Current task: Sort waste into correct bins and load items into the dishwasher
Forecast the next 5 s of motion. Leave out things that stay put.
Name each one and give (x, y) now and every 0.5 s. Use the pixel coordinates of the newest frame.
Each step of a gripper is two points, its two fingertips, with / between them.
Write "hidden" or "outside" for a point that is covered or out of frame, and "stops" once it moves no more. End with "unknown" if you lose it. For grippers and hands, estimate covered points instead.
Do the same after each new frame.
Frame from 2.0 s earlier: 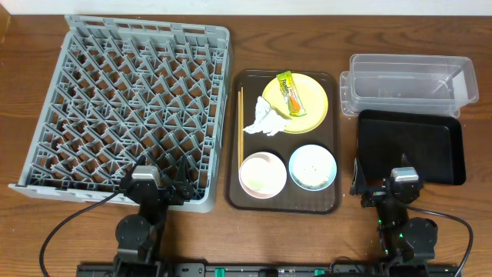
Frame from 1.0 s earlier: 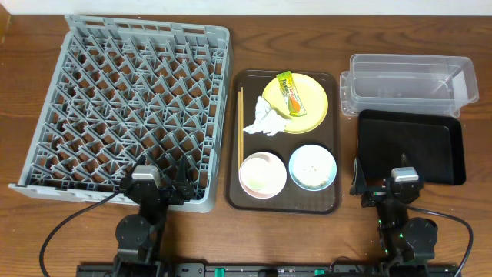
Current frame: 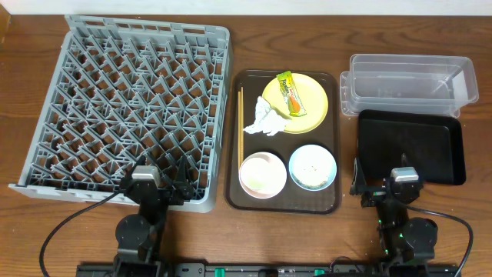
crumpled white napkin: (266, 119) (266, 119) (266, 119) (266, 119) (269, 118) (273, 117) (277, 115) (325, 104) (373, 93) (401, 86) (399, 85)
left gripper: (141, 157)/(183, 157) (143, 161)/(185, 167) (128, 166)/(177, 170) (133, 179)/(181, 180) stops
right gripper: (357, 159)/(404, 155) (358, 157)/(405, 155) (356, 136)/(396, 140) (321, 99)/(342, 117) (302, 99)/(316, 114) (287, 108)/(298, 116) (272, 118)/(280, 119) (291, 101)/(299, 110) (310, 85)/(319, 101) (311, 81)/(321, 95) (284, 97)/(296, 95)

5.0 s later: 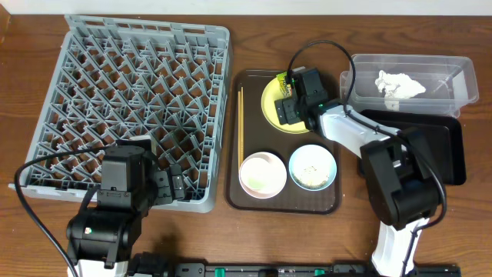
yellow-green snack wrapper: (291, 94) (298, 59) hidden (403, 85) (424, 88) stops
light blue bowl: (312, 167) (312, 167) (312, 167) (312, 167) (312, 167) (312, 167) (312, 167) (312, 167) (314, 167) (327, 138) (349, 124)
right gripper: (284, 97)/(296, 95) (305, 72)/(311, 72) (386, 80)/(394, 86) (379, 76)/(387, 92) (337, 96)/(342, 117) (305, 147)/(316, 158) (291, 168)/(303, 173) (289, 168)/(299, 171) (288, 169)/(297, 171) (305, 147)/(313, 150) (333, 130)/(341, 134)

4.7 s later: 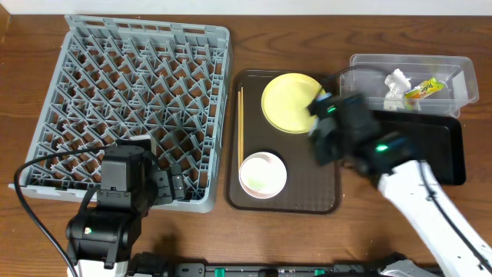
light blue bowl: (335, 119) (358, 127) (380, 135) (393, 137) (392, 136) (391, 134) (381, 129) (336, 103) (302, 88) (295, 99) (296, 100)
rice food scraps: hidden hidden (394, 148) (402, 157) (405, 157) (407, 158) stops
right gripper: (315, 132)/(324, 135) (345, 129)/(352, 133) (374, 126)/(380, 131) (395, 125)/(400, 131) (396, 123)/(401, 129) (397, 121)/(402, 128) (387, 118)/(391, 125) (328, 107)/(334, 112) (287, 102)/(295, 105) (274, 124)/(287, 129) (269, 156)/(283, 163)

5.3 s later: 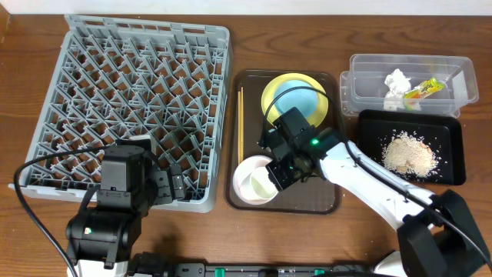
white cup: (261, 184) (275, 129) (262, 131) (258, 129) (258, 126) (259, 124) (258, 119) (259, 118) (260, 119) (242, 116) (178, 124)
left gripper: (135, 182)/(181, 182) (142, 171)/(183, 172) (221, 133)/(233, 125) (251, 124)/(255, 115) (260, 125)/(264, 117) (261, 124)/(265, 118) (261, 124)/(266, 120) (262, 124)/(266, 118) (262, 123)/(267, 116) (243, 122)/(248, 114) (173, 135)/(181, 119)
right gripper: (269, 173)/(278, 178) (291, 121)/(297, 128) (278, 123)/(283, 128) (275, 118)/(279, 123) (277, 111)/(279, 118) (280, 108)/(281, 115) (279, 106)/(281, 113) (280, 105)/(281, 114) (281, 104)/(282, 115) (278, 115)/(283, 122) (296, 122)/(302, 127)

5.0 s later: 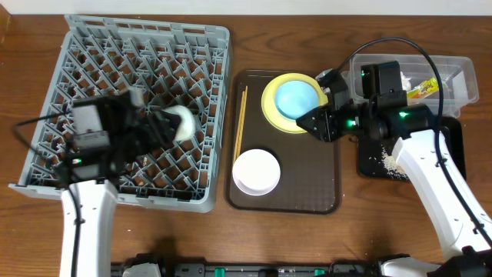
white cup: (178, 124) (138, 155) (141, 157) (148, 157) stops
pale pink bowl: (256, 172) (256, 172) (256, 172) (256, 172) (256, 172) (256, 172) (256, 172) hidden (186, 102) (176, 99) (161, 99)
left gripper: (173, 135)/(181, 119) (137, 160)/(149, 149) (139, 162)/(154, 151) (146, 164)/(160, 150) (141, 163)/(161, 145) (206, 168)/(220, 164) (271, 173)/(279, 182) (254, 157)/(263, 164) (203, 111)/(212, 108) (176, 96)/(180, 89) (158, 94)/(162, 88)
right gripper: (296, 122)/(302, 127) (305, 126)/(311, 131) (305, 126)/(311, 131) (305, 126)/(311, 131) (305, 126)/(311, 131) (325, 119)/(328, 134) (345, 112)/(345, 137) stops

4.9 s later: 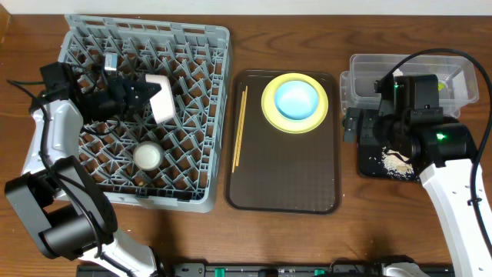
light blue bowl: (296, 100) (296, 100) (296, 100) (296, 100) (296, 100) (296, 100) (295, 100) (282, 100) hidden (183, 62) (171, 66)
pale pink bowl: (161, 99) (162, 102) (155, 110) (147, 117) (144, 120) stops
yellow plate: (294, 103) (294, 103) (294, 103) (294, 103) (294, 103) (294, 103) (294, 103) (288, 106) (284, 108) stops
left gripper: (158, 94)/(161, 88) (158, 95)/(162, 88) (152, 105)/(156, 106) (141, 116)/(148, 116) (191, 109)/(204, 102) (267, 107)/(280, 111) (291, 115)/(300, 123) (287, 115)/(294, 123) (248, 94)/(257, 99) (185, 64)/(191, 57) (165, 64)/(168, 58)
right gripper: (346, 112)/(345, 138) (346, 112)/(345, 138) (346, 113)/(345, 139) (347, 113)/(345, 139) (355, 114)/(352, 141) (362, 116)/(357, 143) stops

